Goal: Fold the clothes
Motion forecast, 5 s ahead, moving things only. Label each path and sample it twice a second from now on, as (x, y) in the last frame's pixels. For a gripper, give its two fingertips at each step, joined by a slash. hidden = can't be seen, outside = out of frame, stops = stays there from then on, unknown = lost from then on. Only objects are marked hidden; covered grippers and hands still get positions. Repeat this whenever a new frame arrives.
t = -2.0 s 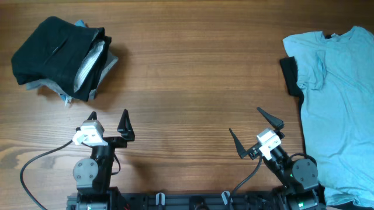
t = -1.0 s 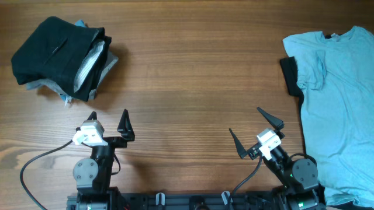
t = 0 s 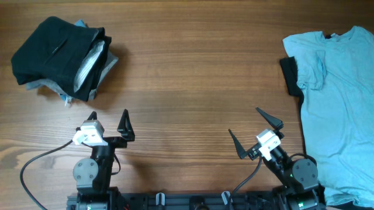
light blue t-shirt: (342, 114) (342, 114) (342, 114) (342, 114) (342, 114) (342, 113) (328, 105) (255, 117) (241, 120) stops
robot's left gripper: (96, 112)/(124, 110) (94, 106)/(124, 107) (94, 80)/(123, 72) (98, 75)/(126, 66) (100, 79)/(128, 70) (101, 79)/(127, 70) (64, 71)/(94, 57) (46, 73)/(80, 61) (135, 64)/(160, 69) (179, 79)/(196, 89) (194, 99)/(194, 100)
robot's right gripper: (228, 130)/(255, 110) (233, 127)/(261, 109) (214, 91)/(239, 80) (300, 48)/(321, 61) (315, 75)/(328, 87) (323, 71)/(324, 71) (240, 42)/(241, 42) (152, 112)/(171, 96) (236, 70)/(261, 72) (240, 75)/(264, 81) (241, 76)/(265, 81)

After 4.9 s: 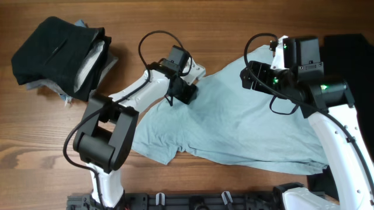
light blue t-shirt: (241, 120) (254, 124) (257, 125) (257, 125) (257, 125) (257, 125) (257, 125) (257, 124) (200, 94) (196, 96) (196, 96)
robot's left gripper: (192, 96)/(195, 97) (204, 139)/(206, 140) (195, 107)/(213, 120) (223, 92)/(235, 100) (235, 106)/(241, 110) (224, 98)/(229, 101) (224, 99)/(234, 103) (220, 100)/(221, 100) (132, 36)/(143, 36) (135, 68)/(150, 67) (143, 90)/(157, 90)
robot's right gripper: (240, 76)/(265, 81) (243, 71)/(269, 77) (247, 70)/(274, 76) (252, 68)/(278, 76) (252, 68)/(278, 76) (252, 68)/(278, 76) (252, 68)/(278, 76) (252, 68)/(278, 76) (251, 68)/(279, 76) (254, 74)/(278, 81) (240, 88)/(263, 93)

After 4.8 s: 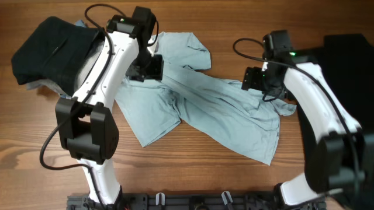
light blue t-shirt: (196, 96) (196, 96) (197, 96) (189, 97) (186, 100) (183, 104) (181, 105) (182, 101) (182, 98) (182, 98) (186, 97)
robot's left gripper: (144, 82)/(159, 82) (138, 119)/(149, 117) (133, 128)/(139, 125) (122, 135)/(122, 135) (88, 139)/(88, 139) (74, 142)/(74, 142) (74, 141)/(74, 141) (71, 140)/(77, 133) (87, 113)/(88, 112) (118, 106)/(118, 106) (110, 107)/(120, 103)
robot's right gripper: (245, 86)/(269, 92) (230, 86)/(253, 89) (236, 80)/(263, 83) (253, 77)/(280, 85) (245, 90)/(267, 94) (234, 100)/(250, 100) (240, 94)/(240, 94) (244, 49)/(253, 52) (258, 69)/(265, 70) (271, 75)/(271, 75) (274, 52)/(287, 58)

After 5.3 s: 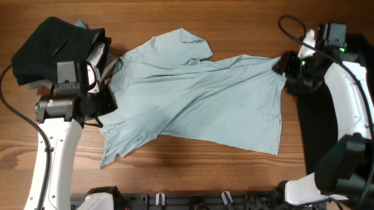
light blue t-shirt: (188, 97) (189, 96) (189, 96) (190, 97) (193, 99) (195, 101) (195, 101) (195, 101) (195, 101) (194, 101) (191, 102)
robot's left gripper: (106, 104)/(112, 101) (102, 102)/(114, 98) (101, 103)/(115, 97) (100, 103)/(116, 97) (99, 102)/(116, 96) (86, 111)/(107, 101) (94, 114)/(108, 108) (98, 116)/(111, 114) (102, 112)/(109, 111) (105, 112)/(106, 112) (100, 115)/(100, 115)
robot's right gripper: (273, 75)/(285, 82) (269, 129)/(275, 133) (285, 133)/(293, 141) (272, 137)/(283, 147) (287, 133)/(301, 147) (283, 109)/(299, 121) (280, 101)/(295, 111) (280, 99)/(295, 110) (280, 99)/(295, 110) (285, 102)/(302, 115) (289, 112)/(306, 124)

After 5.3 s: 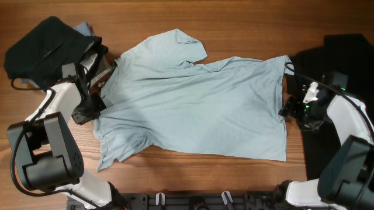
light blue t-shirt: (189, 102) (189, 102) (189, 102) (188, 101) (181, 98) (179, 94) (180, 92) (181, 92) (180, 107) (172, 120) (195, 95)
robot's left gripper: (95, 116)/(95, 116) (95, 116)/(95, 116) (95, 116)/(95, 116) (95, 116)/(95, 116) (90, 108)/(90, 108) (75, 105)/(75, 105) (44, 72)/(44, 72) (20, 62)/(20, 62) outside (7, 69)/(7, 69) (113, 12)/(114, 11)
robot's right gripper: (279, 113)/(297, 122) (275, 113)/(287, 117) (267, 116)/(282, 120) (276, 117)/(277, 117) (281, 94)/(282, 94) (289, 98)/(289, 99) (303, 67)/(303, 67) (313, 74)/(313, 74) (343, 99)/(344, 99) (339, 117)/(339, 117) (318, 56)/(322, 58)

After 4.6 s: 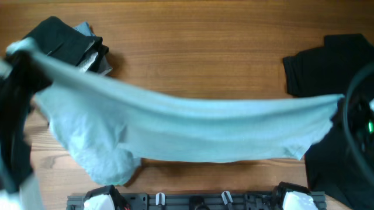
light blue t-shirt: (171, 122) (202, 88) (200, 88) (199, 89) (199, 89) (198, 90) (196, 94) (194, 97) stops
robot's left gripper: (28, 50)/(28, 50) (117, 11)/(126, 9) (101, 41)/(129, 36) (81, 66)/(114, 59) (103, 109)/(128, 103) (119, 115)/(119, 115) (116, 140)/(116, 140) (117, 139)/(117, 139) (116, 136)/(116, 136) (113, 138)/(113, 138) (110, 96)/(110, 96)
robot's right gripper: (337, 105)/(338, 105) (305, 46)/(321, 54) (314, 57)/(332, 69) (318, 68)/(349, 83) (287, 105)/(305, 120) (280, 111)/(297, 126) (277, 118)/(295, 137) (273, 138)/(281, 148) (277, 135)/(277, 135) (278, 141)/(278, 141) (288, 116)/(288, 116)

